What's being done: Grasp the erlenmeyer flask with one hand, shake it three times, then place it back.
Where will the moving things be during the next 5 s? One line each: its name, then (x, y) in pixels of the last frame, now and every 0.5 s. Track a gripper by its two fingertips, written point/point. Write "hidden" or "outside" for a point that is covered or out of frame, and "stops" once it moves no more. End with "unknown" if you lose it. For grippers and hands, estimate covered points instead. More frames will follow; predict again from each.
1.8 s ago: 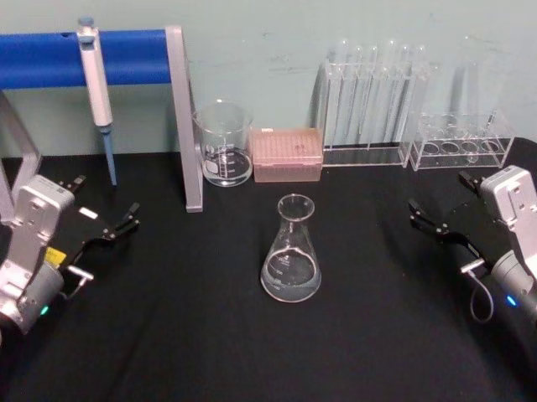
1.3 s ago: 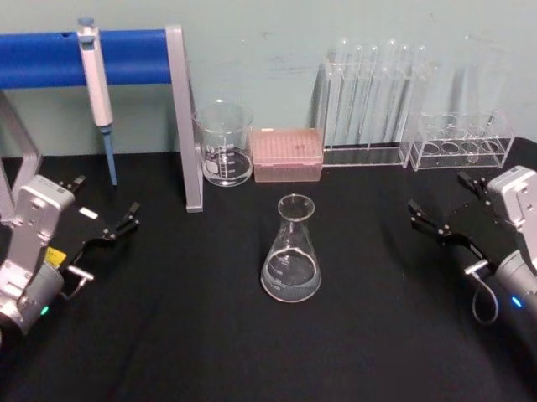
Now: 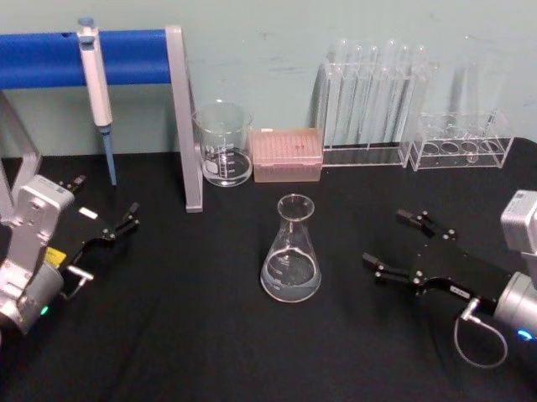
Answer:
robot's right gripper: (370, 258)/(403, 217) (336, 264)/(365, 222) (314, 257)/(341, 217) (300, 248)/(325, 208) (291, 246)/(314, 205) (284, 243)/(305, 202) (278, 240)/(300, 200) (277, 241)/(298, 200) (277, 241)/(299, 200) (277, 240)/(299, 201) (280, 231)/(293, 208)

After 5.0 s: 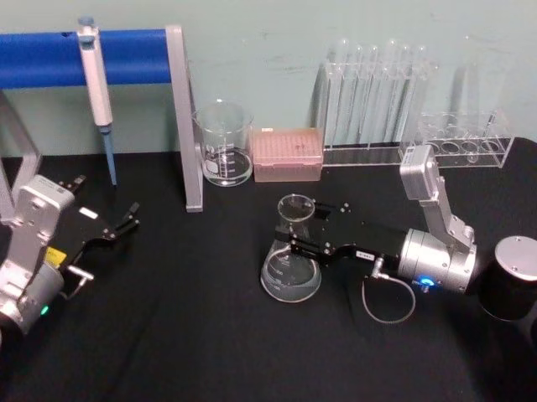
glass erlenmeyer flask: (291, 253) (291, 253) (292, 253) (297, 222) (313, 183) (327, 167) (317, 170) (282, 187) (257, 200) (299, 182) (371, 159)
robot's right gripper: (280, 231)/(293, 208) (282, 229)/(292, 210) (283, 228)/(293, 210) (292, 191)/(304, 175) (312, 146)/(328, 132) (330, 133)/(349, 121) (323, 135)/(342, 123) (270, 159)/(287, 142) (242, 178)/(256, 158) (292, 149)/(309, 133) (386, 125)/(407, 113)

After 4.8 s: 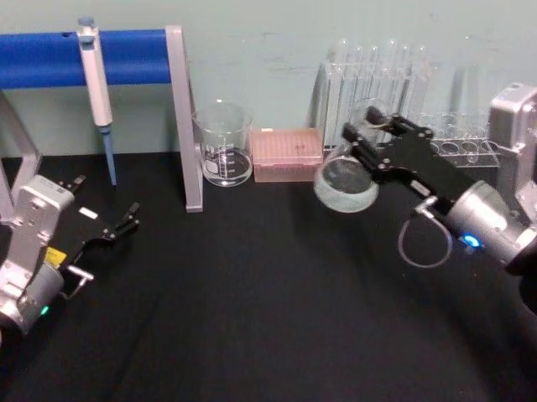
glass erlenmeyer flask: (353, 161) (397, 157) (348, 170) (298, 184) (304, 181) (341, 168) (353, 169) (364, 170) (340, 180) (315, 190) (301, 204)
robot's right gripper: (357, 128)/(378, 115) (397, 126)/(419, 115) (342, 138)/(361, 124) (286, 156)/(303, 138) (288, 155)/(305, 137) (376, 128)/(397, 115) (411, 128)/(433, 117) (359, 140)/(378, 127) (305, 155)/(321, 139) (298, 159)/(314, 143) (295, 176)/(309, 160)

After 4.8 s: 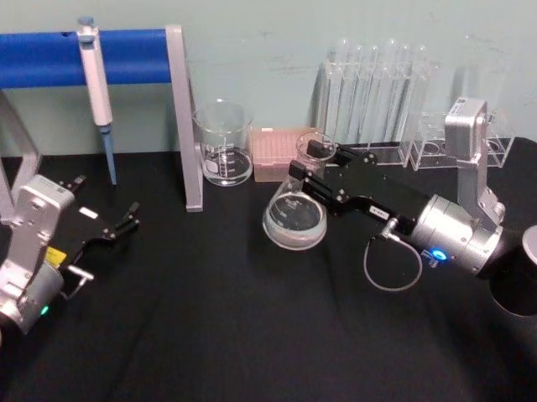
glass erlenmeyer flask: (300, 196) (301, 216) (301, 236) (301, 253) (300, 257) (299, 261) stops
robot's right gripper: (297, 166)/(312, 150) (295, 193)/(308, 176) (295, 217)/(307, 199) (294, 227)/(305, 209) (292, 230)/(303, 213) (291, 234)/(302, 216) (290, 234)/(301, 217) (291, 235)/(302, 217) (286, 242)/(305, 212) (285, 246)/(309, 208) (289, 252)/(312, 213)

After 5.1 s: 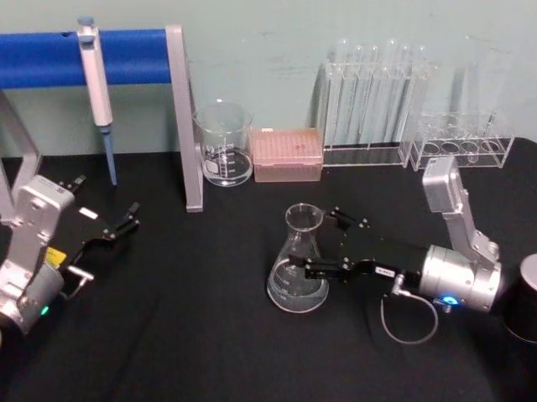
robot's right gripper: (295, 256)/(318, 216) (334, 268)/(357, 228) (383, 213)/(419, 187) (385, 172)/(429, 152) (379, 193)/(423, 175) stops

